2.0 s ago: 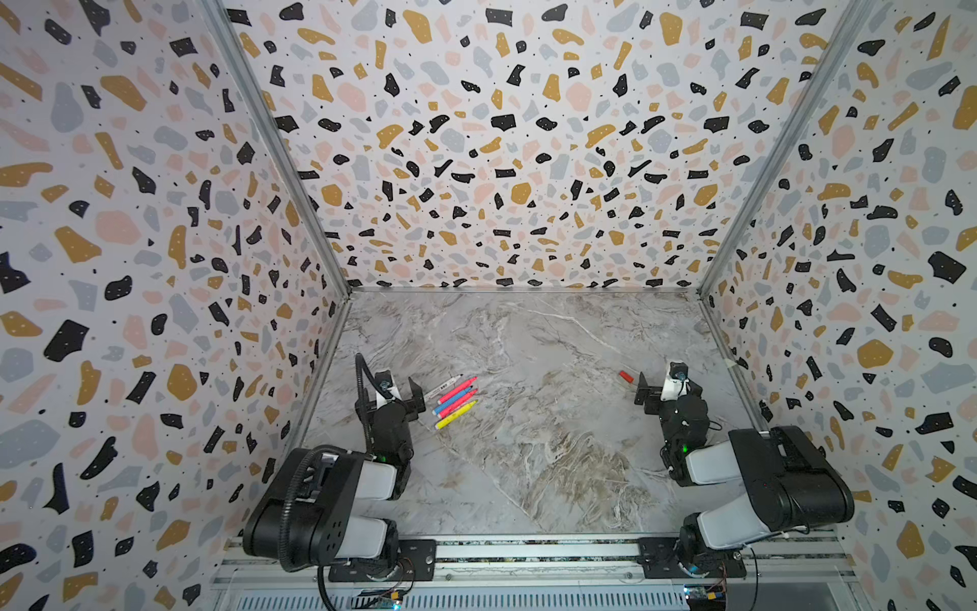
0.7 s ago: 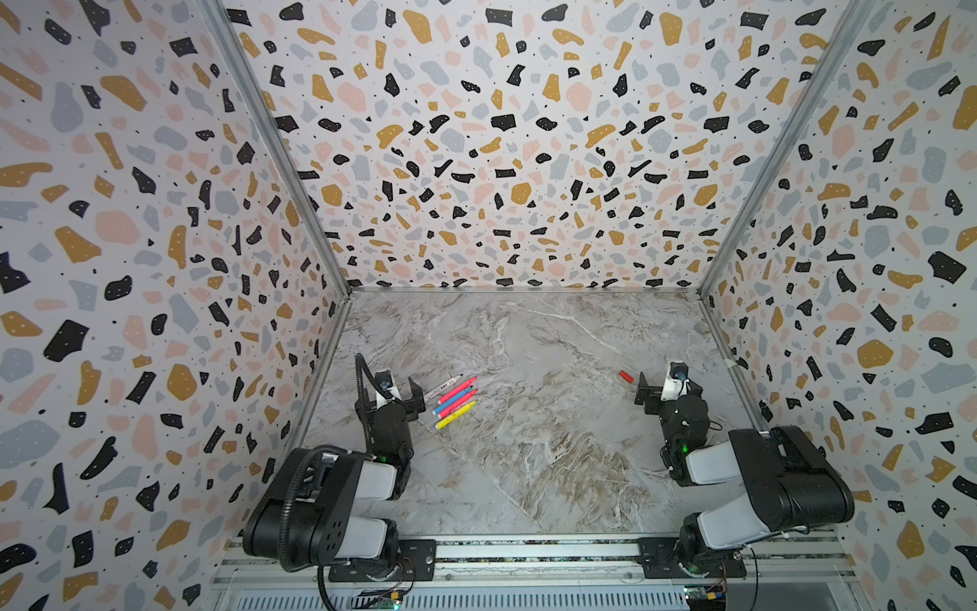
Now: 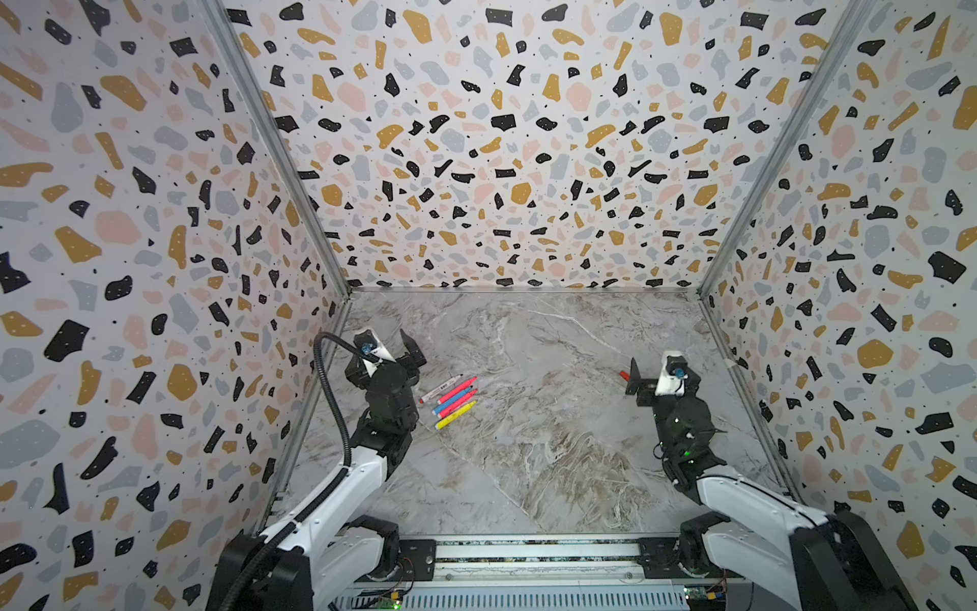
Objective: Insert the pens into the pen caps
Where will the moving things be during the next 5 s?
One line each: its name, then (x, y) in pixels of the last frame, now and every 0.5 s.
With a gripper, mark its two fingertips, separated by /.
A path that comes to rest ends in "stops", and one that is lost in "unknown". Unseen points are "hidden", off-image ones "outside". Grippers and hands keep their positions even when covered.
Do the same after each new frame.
yellow highlighter pen: (455, 415) (455, 415) hidden hidden hidden hidden hidden hidden hidden hidden (476, 432)
left gripper: (351, 351)/(401, 328) (432, 354)/(467, 353) (445, 390)/(474, 390) (453, 399)/(474, 403) (453, 402)/(473, 407) (453, 402)/(472, 408) (454, 404)/(469, 412) (458, 408)/(466, 414) (464, 414)/(470, 418) (471, 420)/(477, 424) (476, 423)/(482, 428)
right gripper: (633, 357)/(685, 364) (608, 348)/(646, 345) (591, 373)/(624, 366) (575, 388)/(603, 378) (574, 389)/(602, 379) (576, 388)/(603, 379) (576, 388)/(603, 379) (576, 390)/(603, 379) (581, 388)/(608, 379) (587, 385)/(614, 380) (591, 384)/(618, 381)

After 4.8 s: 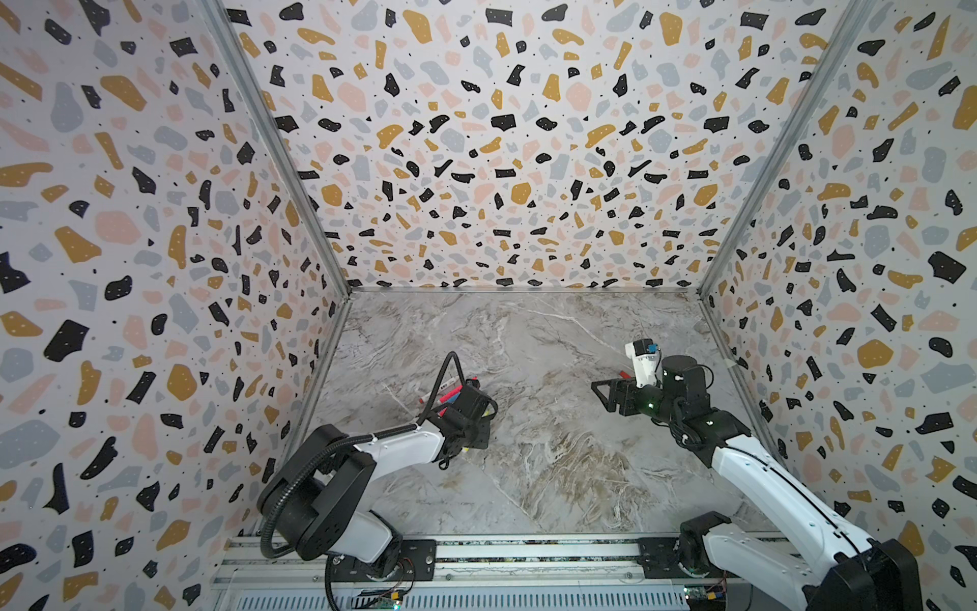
yellow highlighter pen: (475, 432) (477, 431) (483, 431) (503, 432) (522, 434) (527, 440) (527, 440) (528, 440) (521, 436) (517, 439) (514, 445)
left gripper: (475, 423)/(481, 428) (478, 423)/(484, 428) (484, 424)/(491, 429) (503, 428)/(509, 434) (521, 432)/(527, 438) (525, 438)/(531, 445) (527, 440)/(533, 445) (530, 441)/(536, 446) (524, 438)/(530, 443) (521, 442)/(527, 447) (517, 448)/(523, 452)
right gripper: (591, 383)/(618, 380) (592, 385)/(618, 382) (587, 390)/(612, 386) (559, 406)/(578, 399) (531, 422)/(545, 412) (524, 422)/(533, 417) (524, 422)/(533, 417) (524, 422)/(533, 417) (573, 384)/(587, 378) (595, 374)/(608, 369) (603, 378)/(611, 371)

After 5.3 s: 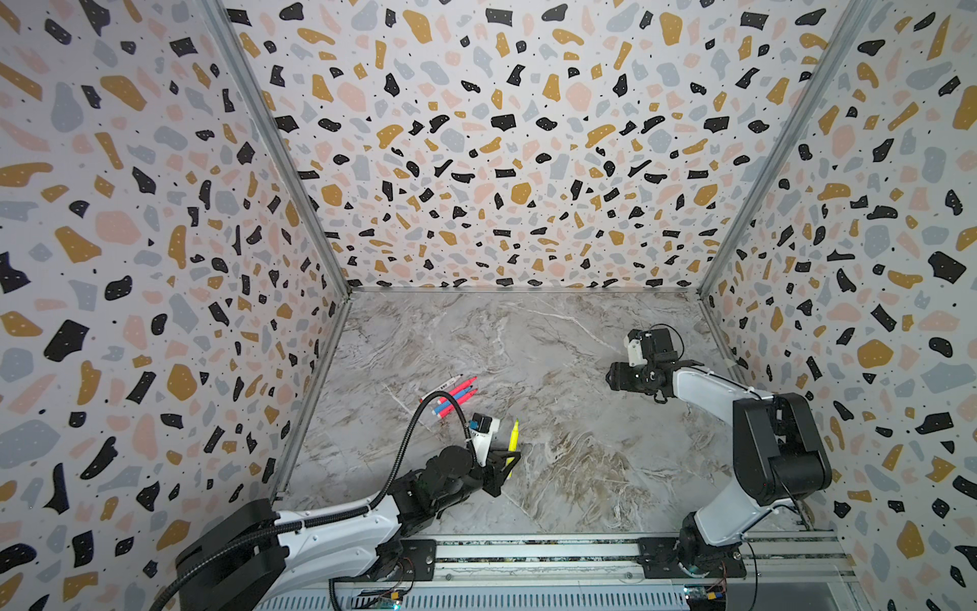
yellow highlighter pen: (511, 448) (511, 448) (511, 448) (511, 448) (511, 448) (510, 448) (510, 448) (510, 448) (510, 448) (510, 448) (532, 456)
clear pen cap: (605, 397) (605, 397) (605, 397) (605, 397) hidden hidden hidden hidden hidden hidden (570, 383)
left gripper: (514, 451)/(521, 455) (514, 451)/(521, 455) (514, 451)/(521, 455) (514, 451)/(521, 455) (514, 451)/(520, 455) (513, 451)/(519, 455) (513, 451)/(519, 455) (513, 451)/(519, 455) (513, 451)/(519, 455) (513, 451)/(519, 455) (534, 461)/(542, 465)
right gripper: (608, 380)/(614, 373) (603, 385)/(610, 377) (599, 387)/(607, 380) (595, 386)/(604, 379) (592, 390)/(601, 384) (589, 398)/(597, 392) (590, 401)/(598, 395) (600, 402)/(605, 396) (597, 399)/(601, 394) (588, 396)/(591, 392) (569, 383)/(572, 378)

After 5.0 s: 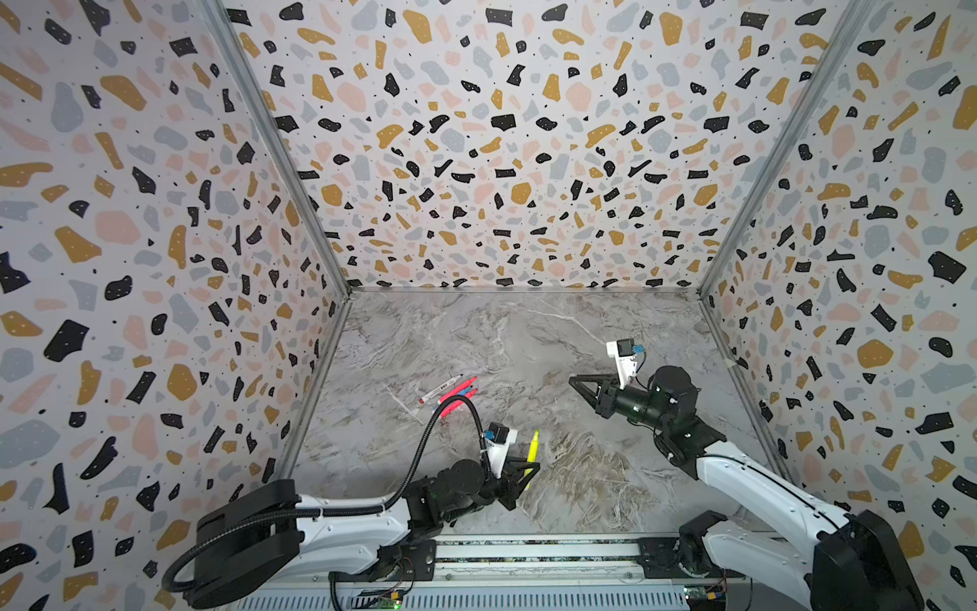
yellow highlighter pen: (531, 457) (547, 452) (551, 448) (550, 447) (548, 444) (544, 441) (538, 441) (531, 446) (528, 448) (522, 446) (519, 435)
clear pen cap: (571, 382) (560, 393) (555, 408) (553, 405) (550, 405) (546, 409) (540, 413) (534, 418) (532, 421) (526, 420) (522, 408)
left gripper: (533, 461)/(540, 466) (551, 455)/(559, 460) (556, 451)/(563, 455) (555, 450)/(563, 454) (552, 447)/(559, 453) (547, 444)/(554, 450) (541, 442)/(549, 449) (535, 445)/(542, 450) (532, 448)/(539, 453) (526, 448)/(534, 452) (522, 437)/(530, 441)
right gripper: (569, 382)/(572, 377) (559, 393)/(562, 388) (554, 408)/(557, 403) (551, 404)/(555, 399) (547, 411)/(553, 402) (543, 429)/(551, 412) (538, 424)/(548, 402) (530, 395)/(539, 379) (520, 412)/(526, 403) (519, 419)/(525, 410) (522, 424)/(534, 408)

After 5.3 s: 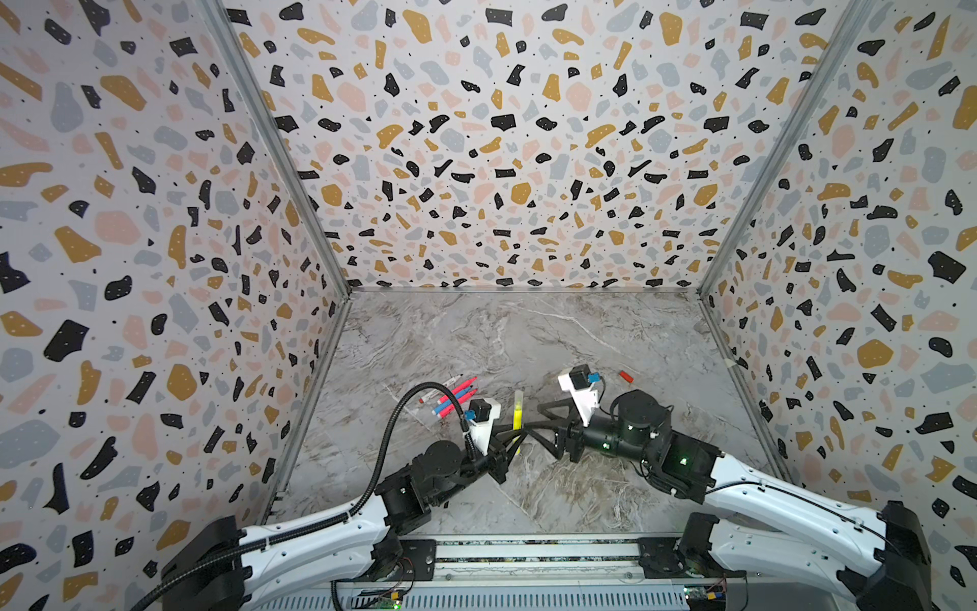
yellow highlighter pen: (518, 428) (514, 432) (513, 434) (538, 384) (565, 344) (578, 335) stops
clear pen cap: (519, 400) (514, 405) (513, 406) (539, 360) hidden hidden hidden (576, 318) stops
left gripper: (519, 429)/(527, 434) (516, 434)/(523, 438) (514, 434)/(522, 441) (492, 431)/(511, 437) (474, 434)/(498, 438) (472, 432)/(496, 435) (462, 404)/(488, 404) (449, 394)/(473, 397) (452, 394)/(473, 399) (453, 395)/(470, 403) (461, 400)/(469, 405)
right gripper: (524, 428)/(539, 406) (512, 432)/(524, 417) (508, 432)/(516, 422) (533, 380)/(540, 374) (560, 337)/(568, 336) (572, 328)/(581, 328) (572, 318)/(584, 318) (559, 351)/(580, 333) (565, 397)/(585, 380) (566, 408)/(584, 391) (566, 412)/(583, 396)

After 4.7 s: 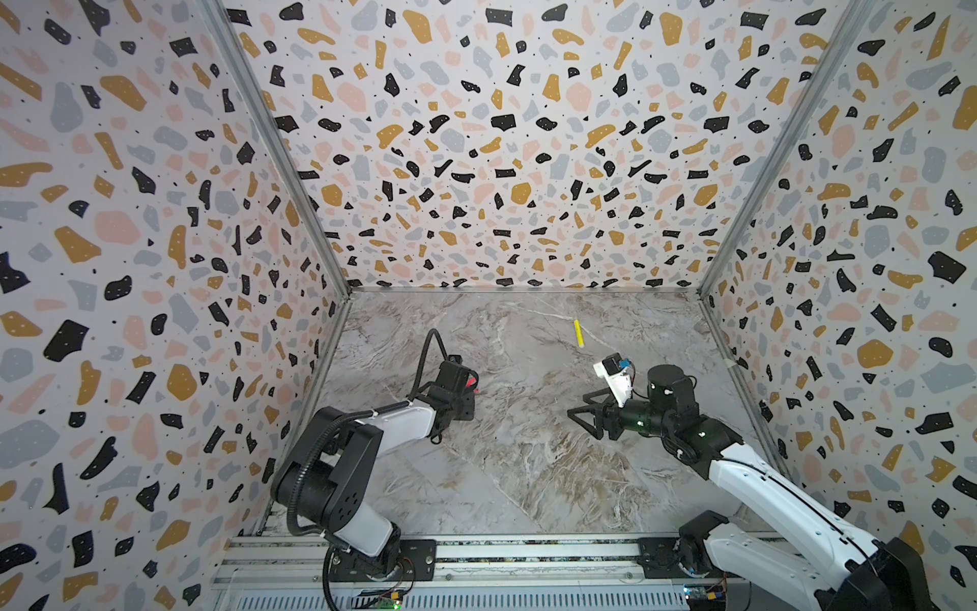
pink highlighter pen: (458, 403) (466, 408) (474, 416) (483, 426) (513, 421) (526, 431) (524, 431) (520, 432) (515, 431) stops
left gripper: (453, 396)/(469, 405) (465, 403)/(472, 408) (474, 412)/(480, 416) (484, 420)/(490, 425) (509, 427)/(517, 432) (522, 437)/(530, 442) (523, 439)/(531, 443) (521, 440)/(529, 444) stops
right gripper: (566, 412)/(583, 396) (566, 412)/(583, 396) (567, 410)/(583, 395) (569, 407)/(586, 393) (546, 430)/(560, 420) (523, 426)/(536, 415) (520, 423)/(530, 417) (520, 419)/(531, 413) (538, 397)/(550, 392) (602, 383)/(613, 375) (617, 386)/(627, 377)

